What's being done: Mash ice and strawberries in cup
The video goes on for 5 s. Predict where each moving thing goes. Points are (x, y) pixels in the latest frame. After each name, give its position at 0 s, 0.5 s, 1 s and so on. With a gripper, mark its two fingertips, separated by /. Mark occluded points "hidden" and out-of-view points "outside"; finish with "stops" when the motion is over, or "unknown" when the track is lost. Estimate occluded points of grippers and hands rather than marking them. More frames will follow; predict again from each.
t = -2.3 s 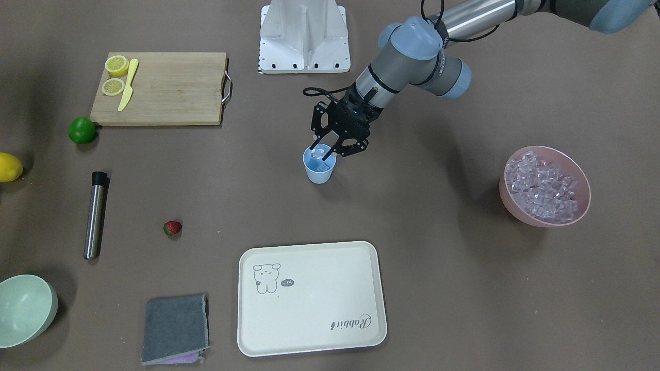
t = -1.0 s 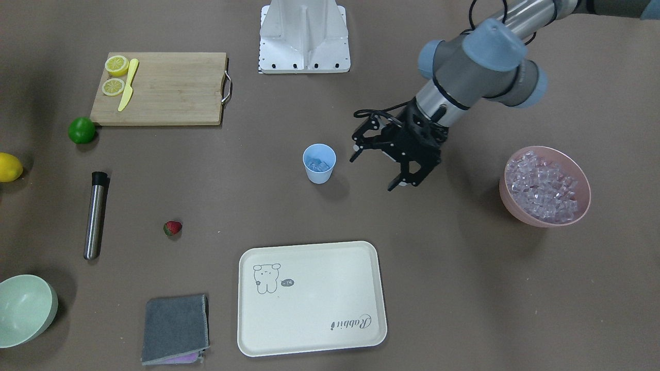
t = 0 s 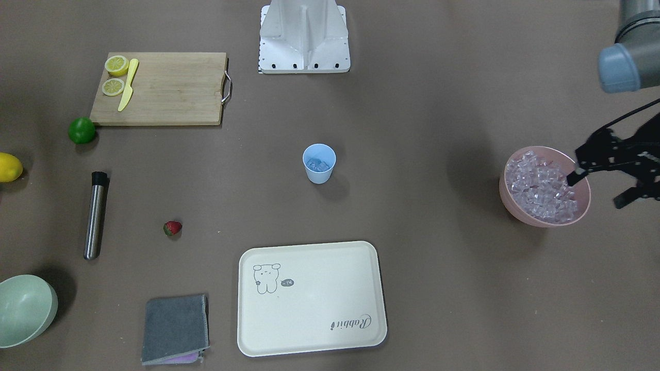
robot's left gripper: (654, 201)/(607, 180) outside outside outside outside outside outside outside outside outside outside
robot's right gripper: outside (38, 180)/outside (70, 189)/(23, 193) (113, 198)/(69, 201) (154, 205)/(113, 204) (176, 214)/(136, 210) (183, 221)/(144, 216) (183, 230)/(145, 225) (187, 229)/(150, 224) (189, 226)/(158, 223) (185, 228)/(157, 225)

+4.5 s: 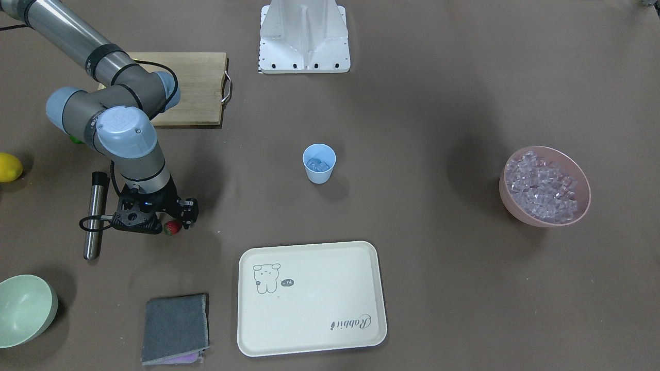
red strawberry: (172, 228) (172, 228) (172, 228) (171, 228) (197, 217) (223, 205) (249, 193) (274, 179) (299, 165) (314, 156) (317, 155)
robot's right gripper: (189, 227)/(158, 223) (185, 228)/(157, 225) (185, 228)/(160, 225) (180, 228)/(167, 226) (178, 231)/(164, 229) (204, 219)/(189, 219) (258, 193)/(243, 196) (304, 164)/(290, 168) (321, 151)/(308, 156) stops

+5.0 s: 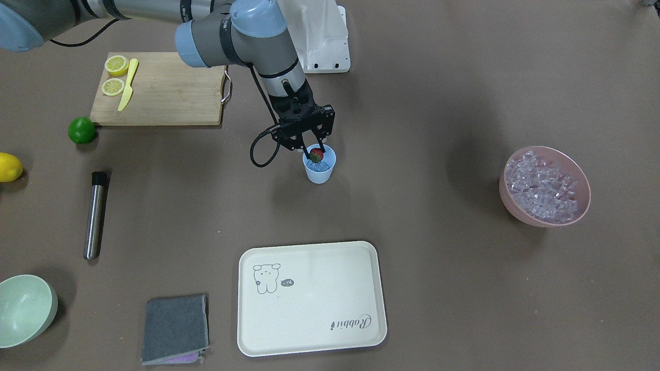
red strawberry: (317, 155) (319, 162) (321, 168) stops
robot's right gripper: (325, 151)/(312, 156) (329, 147)/(313, 154) (334, 135)/(299, 153) (287, 152)/(249, 171) (208, 189)/(165, 204) (136, 225)/(90, 234) (101, 239)/(55, 244) (93, 239)/(49, 243) (103, 238)/(60, 241) (121, 233)/(81, 237) (116, 234)/(87, 237)

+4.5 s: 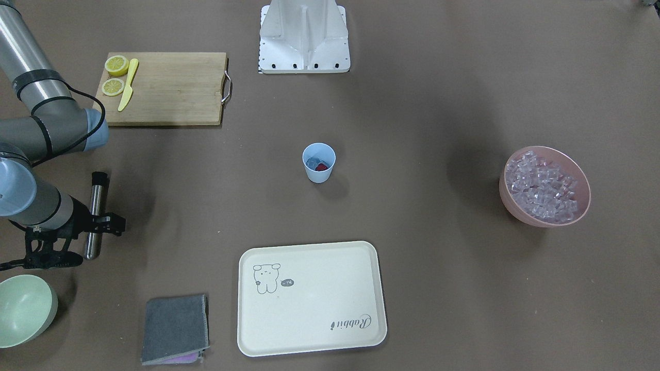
steel muddler with black tip: (96, 215) (96, 215) (96, 215) (96, 215) (95, 218) (94, 221) (108, 203) (145, 182) (202, 165) (240, 150) (277, 135)
robot's right gripper: (121, 233)/(82, 236) (116, 234)/(86, 237) (112, 235)/(83, 237) (110, 236)/(87, 237) (108, 237)/(96, 237) (98, 246)/(84, 247) (108, 233)/(92, 237) (147, 195)/(130, 202) (216, 171)/(200, 180) (282, 139)/(268, 149) (308, 124)/(294, 132)

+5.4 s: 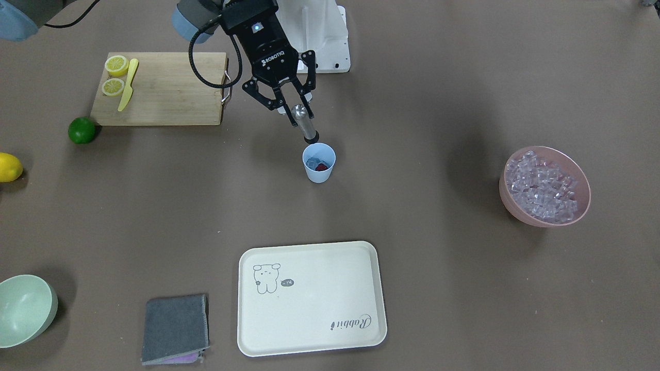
steel muddler with black tip: (305, 124) (306, 127) (310, 132) (316, 141) (320, 146) (321, 146) (323, 145) (325, 144) (326, 133) (325, 138) (323, 144)
robot's right gripper: (313, 120)/(299, 127) (310, 124)/(296, 129) (318, 126)/(304, 132) (326, 137)/(313, 142) (330, 145)/(317, 149) (331, 143)/(319, 147) (332, 144)/(319, 148) (335, 138)/(323, 143) (339, 122)/(326, 128) (336, 126)/(323, 132) (335, 138)/(322, 143)

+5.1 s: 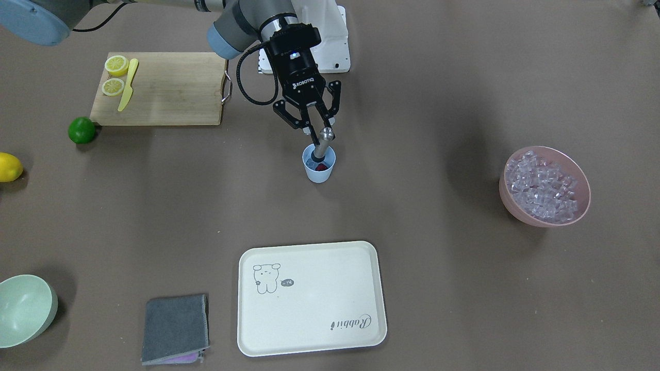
steel muddler with black tip: (323, 145) (323, 147) (323, 148) (324, 149) (316, 153) (272, 172) (204, 202) (156, 210) (119, 207) (89, 203) (94, 198)
robot's left gripper: outside outside outside outside outside outside outside outside outside outside/(654, 162) outside/(653, 161)
robot's right gripper: (334, 141)/(321, 146) (334, 146)/(321, 151) (335, 146)/(323, 151) (336, 146)/(324, 151) (333, 148)/(321, 154) (291, 174)/(277, 183) (220, 214)/(206, 221) (136, 245)/(124, 249) (98, 236)/(88, 239) (88, 224)/(77, 225) (95, 217)/(84, 219)

